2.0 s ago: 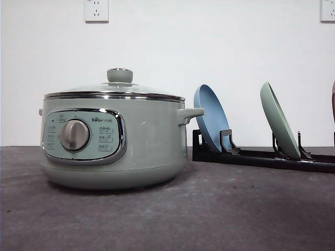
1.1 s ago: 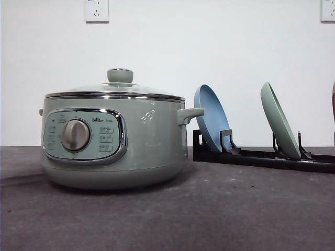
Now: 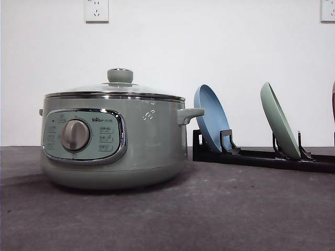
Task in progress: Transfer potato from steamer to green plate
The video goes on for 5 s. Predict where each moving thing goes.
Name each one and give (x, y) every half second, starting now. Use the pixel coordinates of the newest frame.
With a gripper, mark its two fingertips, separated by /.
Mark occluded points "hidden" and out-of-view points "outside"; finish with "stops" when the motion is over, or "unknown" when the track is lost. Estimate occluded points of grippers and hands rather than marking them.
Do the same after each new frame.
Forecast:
green plate: (280, 121) (280, 121) (280, 121) (280, 121) (280, 121) (280, 121) (279, 118) (291, 77) (313, 11) (320, 11) (301, 127)
right gripper: outside outside (277, 0)/(298, 7) (263, 38)/(288, 49) (248, 76)/(278, 90) (255, 83)/(273, 89) (260, 83)/(270, 84) outside outside outside (283, 96)/(293, 92)

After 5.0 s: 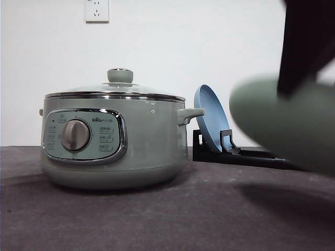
green plate: (301, 127) (296, 178) (294, 201) stops
left gripper: outside outside outside outside outside (56, 12)/(86, 0) (63, 38)/(103, 18) (92, 69)/(131, 55) (102, 77)/(138, 67) (107, 79)/(139, 71) (110, 82)/(138, 79)
right gripper: (283, 96)/(293, 92) (268, 181)/(278, 170) (240, 151)/(263, 149) (204, 44)/(248, 62) outside outside outside outside outside outside outside

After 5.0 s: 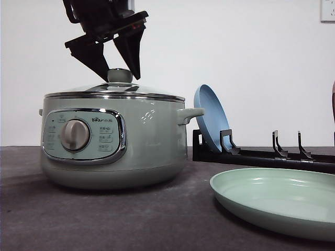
glass steamer lid: (116, 89) (116, 89) (114, 48) (94, 44) (36, 51) (12, 53) (9, 54) stops
left gripper: (110, 82)/(138, 79) (110, 82)/(133, 79) (106, 32)/(131, 32) (88, 29)/(111, 29) (25, 36)/(50, 37) (0, 39)/(24, 40) (0, 39)/(21, 40) stops
right gripper: outside outside outside outside outside outside (125, 26)/(158, 56) (96, 64)/(131, 82) (94, 110)/(129, 118) (102, 134)/(128, 138) (105, 134)/(126, 138)

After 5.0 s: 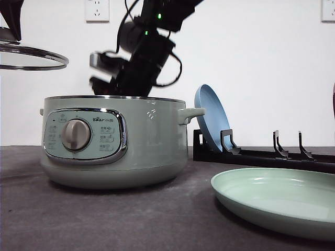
glass steamer lid: (8, 54) (8, 54) (8, 54) (8, 54) (8, 54) (8, 55) (8, 55) (9, 55) (15, 55) (53, 52) (94, 47)
orange-brown potato: hidden (163, 20) hidden hidden (314, 149) (301, 176) (302, 190) stops
left gripper: (0, 39)/(19, 40) (0, 39)/(19, 40) (0, 39)/(19, 40) (0, 39)/(20, 40) (0, 40)/(20, 40) (0, 40)/(20, 41) (0, 41)/(20, 41) (0, 41)/(21, 41) (1, 41)/(28, 41) (44, 36)/(70, 38) (85, 28)/(112, 29)
right gripper: (105, 134)/(126, 138) (143, 27)/(164, 39) outside outside (288, 157)/(319, 156) (268, 184)/(310, 180) (264, 173)/(317, 173) (255, 49)/(305, 73) outside outside outside

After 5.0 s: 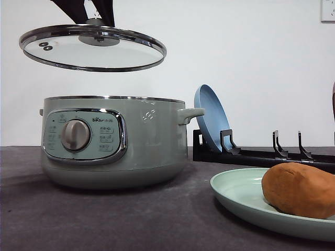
glass steamer lid: (94, 47) (98, 46) (103, 44) (112, 81) (110, 87) (113, 87) (117, 88) stops
left gripper: (85, 28)/(112, 29) (90, 25)/(117, 26) (95, 23)/(122, 24) (107, 65)/(132, 67) (106, 76)/(130, 77) (109, 76)/(133, 77) (112, 77)/(136, 77) (109, 79)/(133, 79) stops

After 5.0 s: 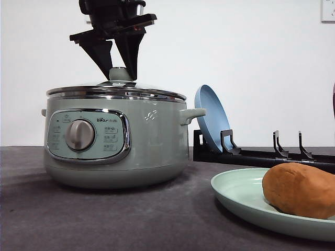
left gripper: (110, 80)/(135, 79) (111, 80)/(135, 80) (111, 82)/(135, 81) (105, 68)/(135, 64) (83, 11)/(120, 0) outside outside outside outside outside outside

